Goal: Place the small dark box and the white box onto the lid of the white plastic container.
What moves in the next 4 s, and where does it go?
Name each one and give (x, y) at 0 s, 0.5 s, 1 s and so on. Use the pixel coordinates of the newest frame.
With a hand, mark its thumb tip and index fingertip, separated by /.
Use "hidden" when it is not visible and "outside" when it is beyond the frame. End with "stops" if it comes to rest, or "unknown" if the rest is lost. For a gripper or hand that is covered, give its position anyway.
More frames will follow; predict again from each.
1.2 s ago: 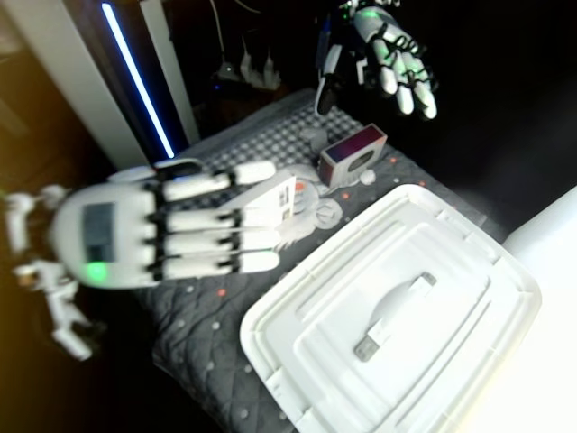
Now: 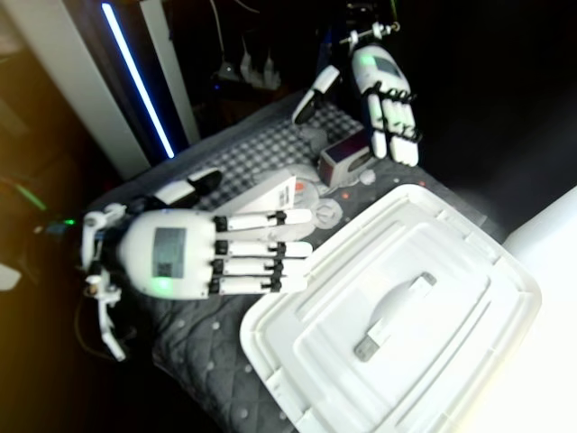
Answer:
small dark box: (352, 156) (351, 155) (347, 151) (373, 152) (409, 176) (437, 211) (441, 247) (452, 244) (452, 244)
flat white box: (247, 221) (247, 222) (247, 224) (250, 222) (281, 239) (326, 309) (362, 371) (366, 375) (366, 375)
left robot hand: (219, 177)/(311, 216) (228, 200)/(300, 225) (223, 214)/(273, 230) (230, 207)/(280, 227) (266, 203)/(327, 227) (300, 250)/(393, 275) (283, 242)/(440, 261) (248, 185)/(397, 194) (211, 155)/(352, 165)
right robot hand: (297, 123)/(380, 156) (309, 136)/(368, 172) (326, 139)/(341, 165) (349, 132)/(368, 156) (379, 154)/(409, 183) (399, 185)/(455, 226) (382, 193)/(484, 249) (365, 154)/(478, 164) (340, 111)/(460, 51)

